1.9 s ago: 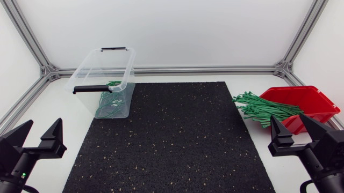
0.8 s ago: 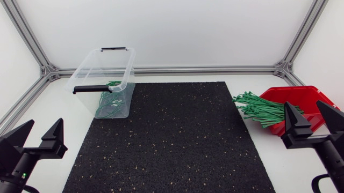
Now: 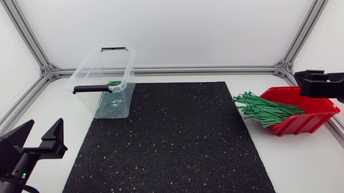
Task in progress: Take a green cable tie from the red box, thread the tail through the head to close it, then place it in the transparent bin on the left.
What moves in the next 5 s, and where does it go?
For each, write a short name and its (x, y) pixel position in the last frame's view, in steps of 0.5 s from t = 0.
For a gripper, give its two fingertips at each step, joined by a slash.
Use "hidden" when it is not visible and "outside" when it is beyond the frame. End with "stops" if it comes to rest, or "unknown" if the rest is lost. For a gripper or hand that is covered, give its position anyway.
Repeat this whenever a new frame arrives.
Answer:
green cable tie: (282, 120) (282, 120) (282, 120) (282, 120) (282, 120) (282, 120) (282, 120) (282, 120) (282, 119) (284, 118) (290, 113)
robot's left gripper: (35, 121)/(65, 119) (35, 121)/(65, 119) (35, 121)/(65, 119) (38, 120)/(68, 120) (44, 120)/(73, 121) (44, 120)/(74, 121) (44, 120)/(74, 121) (45, 119)/(75, 121) (45, 119)/(75, 121) stops
robot's right gripper: (291, 74)/(327, 75) (280, 101)/(305, 98) (284, 124)/(295, 104) (281, 138)/(279, 115) (272, 136)/(269, 123) (269, 132)/(268, 124) (268, 132)/(266, 124) (268, 131)/(267, 125) (268, 128)/(268, 126) (270, 122)/(270, 121) (266, 113)/(266, 113)

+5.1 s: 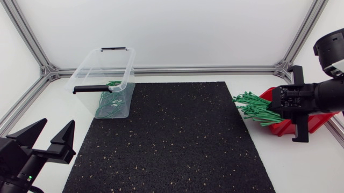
green cable tie: (291, 112) (256, 119) (220, 126) (208, 140) (204, 151) (204, 151) (204, 151) (204, 151) (204, 151) (204, 151) (203, 143)
robot's right gripper: (266, 110)/(266, 110) (243, 105)/(243, 105) (198, 113)/(198, 113) (166, 135)/(166, 133) (162, 153)/(168, 130) (180, 147)/(185, 124) (181, 154)/(183, 140) (183, 152)/(185, 142) (185, 155)/(186, 148) (185, 154)/(185, 153) (182, 139)/(182, 138)

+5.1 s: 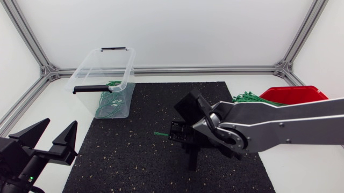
green cable tie: (203, 141) (202, 140) (201, 151) (200, 150) (200, 149) (200, 151) (200, 154) (202, 163) stops
robot's right gripper: (181, 139)/(181, 139) (181, 140)/(182, 140) (184, 156)/(183, 150) (182, 151)/(184, 132) (164, 156)/(166, 139) (171, 146)/(173, 138) (175, 155)/(177, 146) (176, 169)/(177, 159) (178, 174)/(178, 159) (173, 174)/(171, 159) (171, 171)/(170, 164)

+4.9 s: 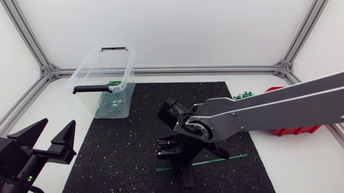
green cable tie: (202, 163) (203, 161) (203, 160) (203, 160) (203, 160) (202, 159) (202, 158) (203, 158) (204, 159) (198, 151) (196, 139)
robot's left gripper: (49, 120)/(78, 122) (49, 120)/(78, 122) (49, 120)/(78, 122) (48, 120)/(77, 122) (48, 120)/(77, 122) (48, 120)/(77, 122) (48, 120)/(77, 122) (49, 120)/(77, 122) (49, 120)/(78, 122) (57, 120)/(84, 124) (85, 113)/(102, 119)
robot's right gripper: (172, 172)/(171, 164) (171, 159)/(171, 153) (166, 163)/(166, 157) (162, 164)/(162, 159) (163, 163)/(163, 161) (164, 163)/(164, 155) (167, 163)/(167, 155) (167, 163)/(167, 161) (169, 163)/(169, 162) (162, 143)/(162, 142) (159, 122)/(159, 122)

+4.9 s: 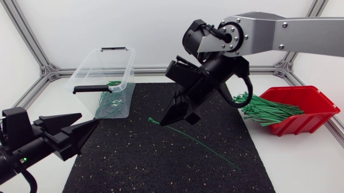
green cable tie: (196, 141) (195, 132) (187, 131) (181, 130) (175, 129) (172, 131) (171, 134) (170, 133) (169, 132) (166, 130) (163, 128)
robot's left gripper: (82, 115)/(101, 122) (89, 97)/(107, 112) (116, 104)/(126, 129) (123, 96)/(127, 122) (130, 95)/(131, 120) (134, 97)/(133, 121) (134, 103)/(131, 122) (136, 103)/(134, 116) (135, 106)/(133, 116) (136, 106)/(135, 113) (137, 107)/(136, 108)
robot's right gripper: (159, 127)/(159, 127) (156, 111)/(156, 111) (149, 108)/(149, 107) (144, 109)/(144, 109) (138, 111)/(138, 111) (134, 107)/(134, 107) stops

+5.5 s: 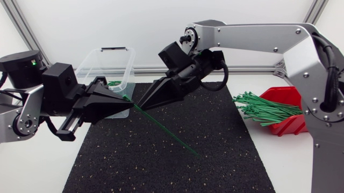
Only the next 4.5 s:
green cable tie: (161, 125) (153, 118) (145, 111) (144, 108) (145, 107) (147, 106) (147, 107) (144, 109) (142, 112) (140, 114)
robot's left gripper: (134, 105)/(134, 105) (123, 95)/(123, 95) (112, 87)/(112, 87) (115, 87)/(115, 87) (122, 86)/(122, 86) (123, 86)/(123, 86) (125, 85)/(125, 85) (127, 83)/(127, 83) (128, 81)/(128, 82) (129, 81)/(129, 82)
robot's right gripper: (140, 111)/(136, 108) (152, 119)/(149, 113) (153, 112)/(157, 101) (150, 98)/(156, 85) (137, 106)/(145, 91) (138, 107)/(145, 95) (139, 106)/(142, 103) (135, 111)/(136, 109) (132, 112)/(134, 110) (130, 114)/(131, 112)

